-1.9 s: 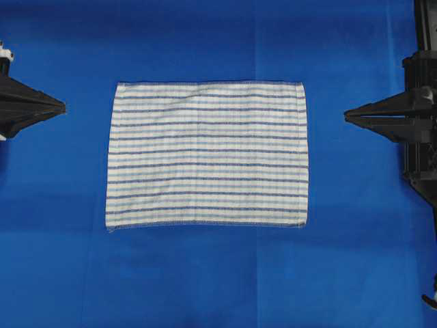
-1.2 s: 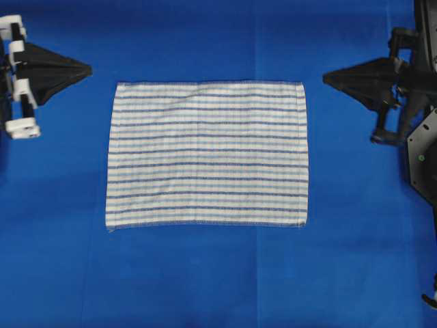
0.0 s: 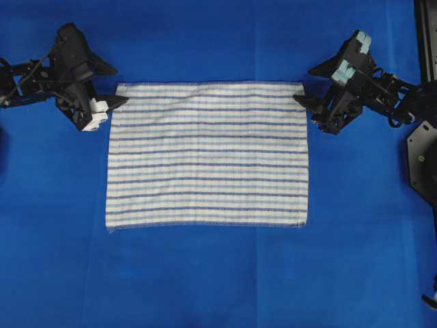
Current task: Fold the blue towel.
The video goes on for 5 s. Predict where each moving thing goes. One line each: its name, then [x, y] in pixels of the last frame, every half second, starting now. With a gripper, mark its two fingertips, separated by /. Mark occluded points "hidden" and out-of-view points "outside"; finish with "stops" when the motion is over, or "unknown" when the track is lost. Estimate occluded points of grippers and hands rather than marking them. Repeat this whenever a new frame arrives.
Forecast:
blue-striped white towel: [208, 154] [208, 152] [208, 152] [207, 145] [206, 148] [206, 164] [206, 179] [206, 181] stops
robot's left gripper: [115, 72]/[127, 101] [118, 87]/[119, 91] [119, 84]/[120, 88] [110, 73]/[112, 77] [111, 87]/[112, 91] [110, 137]/[110, 141] [105, 185]/[104, 189] [109, 190]/[108, 195] [113, 172]/[105, 215] [107, 139]/[105, 179] [115, 131]/[115, 170]
robot's right gripper: [296, 97]/[313, 74] [300, 89]/[302, 87] [298, 90]/[299, 88] [301, 80]/[302, 78] [302, 89]/[302, 87] [303, 130]/[303, 128] [302, 174]/[302, 172] [299, 192]/[299, 190] [296, 214]/[298, 177] [292, 182]/[298, 142] [291, 166]/[301, 129]

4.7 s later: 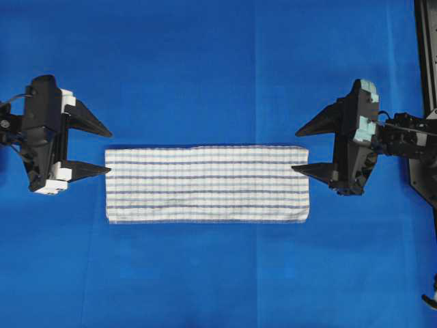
blue-striped white towel: [207, 184] [207, 182] [206, 180] [206, 178] [204, 167] [207, 153] [219, 128] [240, 115] [252, 113] [246, 119] [239, 124]
robot's left gripper: [109, 132]/[108, 172] [118, 129]/[119, 166] [115, 141]/[116, 160] [114, 150]/[114, 155] [109, 144]/[109, 149] [107, 150]/[107, 155] [162, 180]/[161, 186] [234, 206]/[234, 212] [265, 210]/[264, 216] [262, 206]/[262, 211] [244, 204]/[244, 209]
robot's right gripper: [292, 170]/[300, 131] [288, 161]/[301, 126] [291, 152]/[298, 133] [293, 143]/[293, 142] [294, 141]/[295, 140] [301, 135]/[301, 134] [282, 76]/[282, 75] [260, 27]/[260, 26] [254, 15]/[254, 14] [244, 29]/[244, 28] [231, 30]/[231, 29]

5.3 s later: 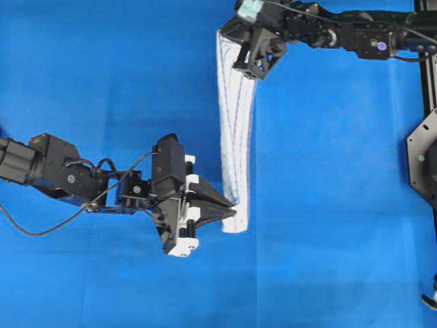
blue-striped white towel: [236, 128] [222, 132] [215, 134] [213, 134] [213, 134] [213, 134] [213, 134] [213, 134] [213, 134] [214, 132] [214, 131]
robot's left gripper: [233, 209]/[233, 213] [207, 204]/[208, 211] [190, 195]/[199, 233] [143, 197]/[148, 238] [147, 123]/[150, 169] [152, 79]/[160, 125] [173, 11]/[192, 52] [179, 10]/[199, 45] [181, 14]/[201, 46] [196, 39]/[197, 42] [197, 36]/[198, 39]
robot's right gripper: [222, 32]/[222, 31] [207, 49]/[211, 41] [197, 59]/[216, 23] [213, 56]/[233, 17] [240, 70]/[259, 29] [241, 69]/[259, 28] [248, 55]/[271, 20] [243, 60]/[265, 27] [239, 63]/[259, 35] [247, 53]/[248, 52] [244, 53]/[245, 52]

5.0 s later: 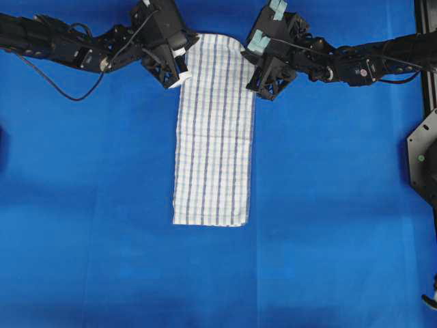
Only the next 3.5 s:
blue-striped white towel: [214, 131] [214, 128] [212, 147] [212, 161] [212, 173] stops
robot's left gripper: [197, 35]/[199, 38] [192, 28]/[193, 31] [185, 77]/[185, 81] [183, 141]/[183, 145] [178, 177]/[178, 181] [177, 183]/[176, 187] [178, 187]/[177, 198] [166, 175]/[160, 222]
robot's right gripper: [244, 53]/[245, 52] [240, 51]/[241, 50] [241, 90]/[242, 89] [243, 144]/[243, 142] [241, 176]/[241, 174] [238, 185]/[239, 184] [235, 200]/[240, 184] [232, 214]/[242, 172]

